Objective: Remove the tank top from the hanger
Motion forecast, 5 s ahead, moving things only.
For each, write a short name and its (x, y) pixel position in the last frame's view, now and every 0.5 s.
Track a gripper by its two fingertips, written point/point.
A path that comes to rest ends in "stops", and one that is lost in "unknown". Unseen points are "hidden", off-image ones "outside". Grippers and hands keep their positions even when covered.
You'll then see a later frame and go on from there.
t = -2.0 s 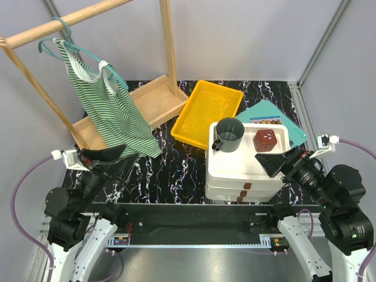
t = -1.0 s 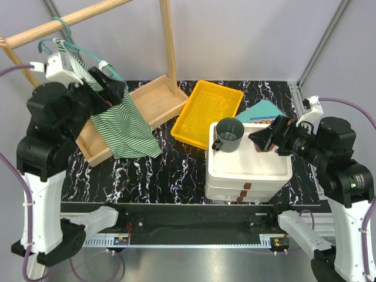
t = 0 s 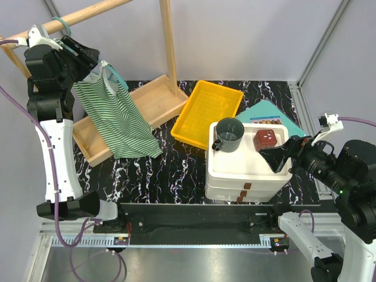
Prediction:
green and white striped tank top: (114, 113) (114, 114) (113, 115) (113, 112) (113, 110) (113, 112) (124, 122) (134, 130) (146, 136) (149, 139) (155, 140)
teal plastic hanger: (81, 57) (82, 57) (84, 55) (85, 49) (88, 53) (95, 71) (110, 97) (127, 112) (143, 122) (149, 126) (152, 126)
robot's left gripper: (85, 62)/(96, 51) (90, 60)/(97, 52) (94, 56)/(95, 54) (95, 52)/(96, 51) (98, 55)/(99, 54) (105, 78)/(105, 77) (119, 109)/(120, 109) (133, 121)/(134, 121) (145, 139)/(145, 139) (148, 144)/(148, 144) (149, 145)/(149, 145)
robot's right gripper: (261, 149)/(281, 145) (263, 149)/(284, 145) (265, 152)/(285, 147) (265, 153)/(285, 147) (264, 153)/(284, 147) (258, 148)/(277, 142) (241, 117)/(257, 111) (192, 117)/(206, 106) (160, 132)/(170, 117) (156, 121)/(161, 112) (160, 110)/(160, 110)

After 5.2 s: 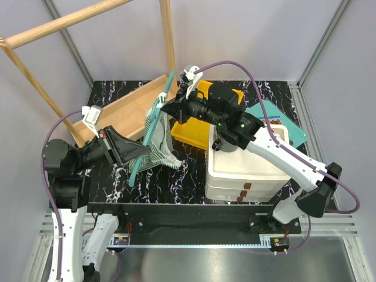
green and white striped tank top: (156, 140) (173, 137) (184, 134) (186, 132) (179, 141) (166, 164) (160, 176) (159, 180) (157, 185) (156, 187) (155, 176)
teal plastic hanger: (153, 126) (153, 129) (153, 130) (149, 129) (90, 115) (74, 118) (73, 119) (72, 119) stops
robot's left gripper: (150, 147)/(150, 147) (152, 148)/(152, 148) (151, 146)/(151, 147) (146, 152)/(147, 153) (105, 140)/(106, 140) (92, 140)/(94, 140) (92, 141)/(93, 140) stops
robot's right gripper: (162, 106)/(162, 106) (179, 80)/(179, 80) (178, 84)/(178, 84) (194, 82)/(194, 82) (163, 107)/(163, 107) (143, 162)/(143, 162) (146, 158)/(146, 158) (160, 166)/(170, 159) (162, 173)/(177, 161) (163, 178)/(172, 171) (164, 173)/(164, 173)

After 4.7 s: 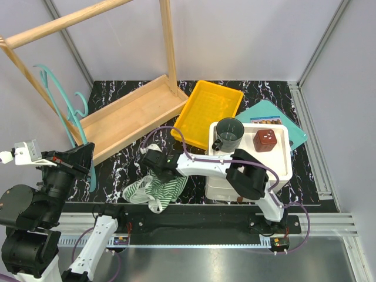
green and white striped tank top: (156, 189) (154, 164) (168, 101) (199, 88) (203, 91) (205, 105) (206, 114) stops
teal plastic hanger: (70, 120) (70, 122) (72, 123) (76, 124) (80, 123) (82, 123) (86, 122) (109, 133) (102, 140) (101, 138) (104, 136)
robot's left gripper: (90, 142)/(92, 142) (90, 143)/(91, 142) (92, 143)/(93, 142) (95, 142)/(96, 142) (99, 141)/(101, 141) (99, 141)/(101, 141) (102, 141)/(104, 141) (120, 139)/(121, 138) (110, 140)/(110, 139) (108, 138)/(108, 137) (112, 136)/(112, 135)
robot's right gripper: (167, 178)/(167, 178) (157, 154)/(157, 154) (180, 83)/(180, 83) (202, 70)/(202, 70) (209, 75)/(209, 75) (205, 77)/(213, 69) (197, 73)/(216, 63) (149, 133)/(168, 115) (134, 171)/(147, 157) (123, 179)/(134, 164) (124, 184)/(134, 165)

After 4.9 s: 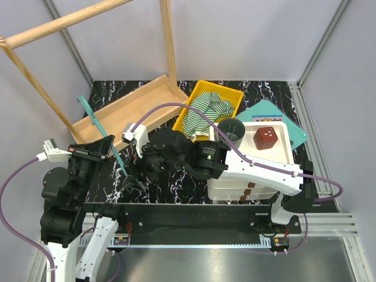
teal plastic hanger: (104, 136) (109, 134) (111, 132) (96, 128) (100, 125) (107, 123) (125, 124) (133, 87) (125, 48) (119, 41) (117, 41)
robot's left gripper: (112, 136)/(112, 135) (116, 136)/(116, 135) (121, 141)/(121, 140) (118, 141)/(118, 140) (126, 142)/(127, 140) (132, 141)/(133, 140) (141, 135)/(141, 135) (147, 95)/(147, 95) (138, 41)/(138, 41) (127, 40)/(127, 39) (130, 60)/(129, 51)
robot's right gripper: (124, 184)/(134, 166) (126, 187)/(133, 166) (121, 180)/(127, 164) (128, 170)/(129, 168) (132, 165)/(133, 163) (136, 164)/(137, 163) (136, 166)/(148, 154) (176, 146)/(195, 132) (186, 149)/(204, 135) (186, 150)/(205, 136) (186, 152)/(204, 139)

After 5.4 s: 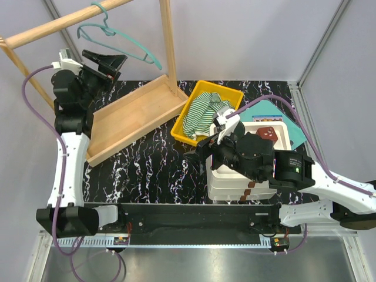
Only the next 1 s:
robot's left gripper: (118, 72)/(124, 56) (141, 106)/(157, 107) (164, 161)/(172, 171)
robot's right gripper: (185, 154)/(204, 140) (180, 161)/(198, 145) (183, 212)/(186, 191)

